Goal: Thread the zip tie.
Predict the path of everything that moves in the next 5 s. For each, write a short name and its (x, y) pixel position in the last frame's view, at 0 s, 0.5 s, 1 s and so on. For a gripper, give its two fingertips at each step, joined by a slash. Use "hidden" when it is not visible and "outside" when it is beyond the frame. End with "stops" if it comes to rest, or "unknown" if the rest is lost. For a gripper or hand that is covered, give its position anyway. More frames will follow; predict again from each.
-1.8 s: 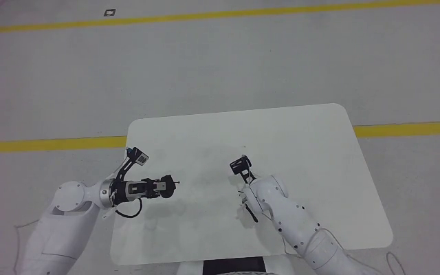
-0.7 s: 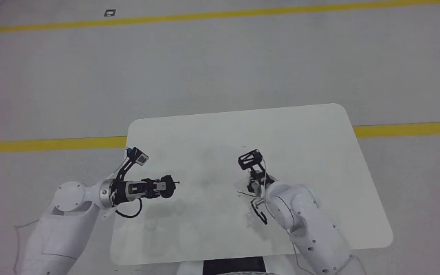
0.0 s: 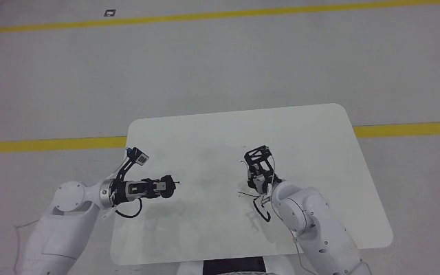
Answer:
black zip tie: (174, 182) (180, 181) (195, 186) (198, 186) (198, 186) stops
black zip tie: (247, 172) (244, 161) (234, 161) (227, 162) (220, 164) (220, 164) (220, 164) (212, 168) (211, 168) (210, 169) (203, 170)
robot's left gripper: (175, 185)/(175, 185) (178, 182)/(178, 182) (199, 189)/(199, 188) (199, 188)/(199, 188) (199, 188)/(199, 188) (200, 186)/(199, 186) stops
robot's right gripper: (248, 172)/(249, 172) (244, 161)/(244, 161) (231, 163)/(231, 163) (224, 164)/(225, 164) (220, 165)/(220, 165) (220, 165)/(220, 165) (220, 165)/(220, 165) (212, 168)/(213, 168) (212, 168)/(212, 168) (210, 169)/(211, 168) (204, 170)/(204, 169)

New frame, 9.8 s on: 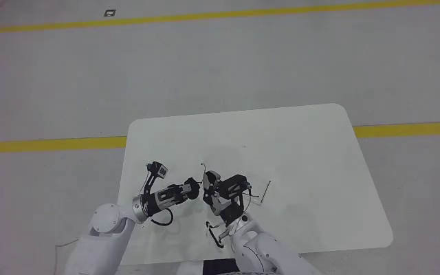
black zip tie: (197, 183) (197, 183) (197, 183) (197, 184) (197, 183) (197, 183) (195, 183) (186, 183) (177, 182) (181, 180) (185, 183)
black zip tie: (204, 175) (204, 176) (203, 178) (203, 180) (203, 180) (202, 181) (200, 181) (188, 179) (176, 178) (179, 173) (184, 176)
robot's left gripper: (199, 185)/(199, 185) (199, 185)/(199, 185) (199, 185)/(199, 185) (199, 185)/(199, 185) (199, 185)/(199, 185) (199, 185)/(199, 185) (199, 185)/(199, 185) (184, 179)/(183, 179) (177, 184)/(177, 184) (182, 182)/(181, 182) (186, 187)/(186, 186)
robot's right gripper: (204, 173)/(205, 173) (202, 176)/(203, 176) (204, 177)/(204, 177) (203, 179)/(203, 179) (202, 179)/(203, 179) (191, 189)/(227, 170) (190, 191)/(228, 170) (200, 188)/(230, 175) (207, 182)/(223, 185) (213, 179)/(206, 198) (214, 178)/(195, 203)

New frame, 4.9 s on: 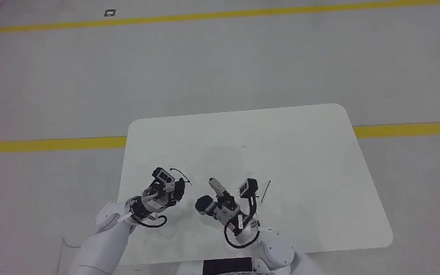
black zip tie: (183, 175) (187, 180) (190, 181) (190, 181) (190, 184) (190, 183) (190, 183) (192, 184) (193, 186) stops
robot's right gripper: (213, 179)/(199, 202) (213, 177)/(194, 204) (218, 174)/(194, 201) (211, 177)/(192, 199) (200, 184)/(196, 188) (199, 184)/(194, 190) (198, 183)/(193, 189) (197, 185)/(197, 185) (200, 186)/(200, 186) stops

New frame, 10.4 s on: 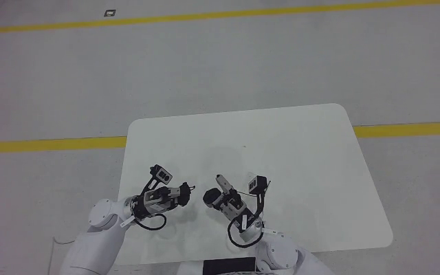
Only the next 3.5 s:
black zip tie: (190, 187) (190, 187) (192, 185) (194, 185) (197, 185) stops
black zip tie: (192, 189) (192, 189) (195, 186) (197, 186) (199, 185) stops
robot's left gripper: (190, 190)/(190, 190) (190, 190)/(190, 190) (192, 188)/(192, 188) (197, 189)/(197, 189) stops
robot's right gripper: (220, 176)/(207, 194) (226, 181)/(231, 178) (231, 183)/(239, 176) stops

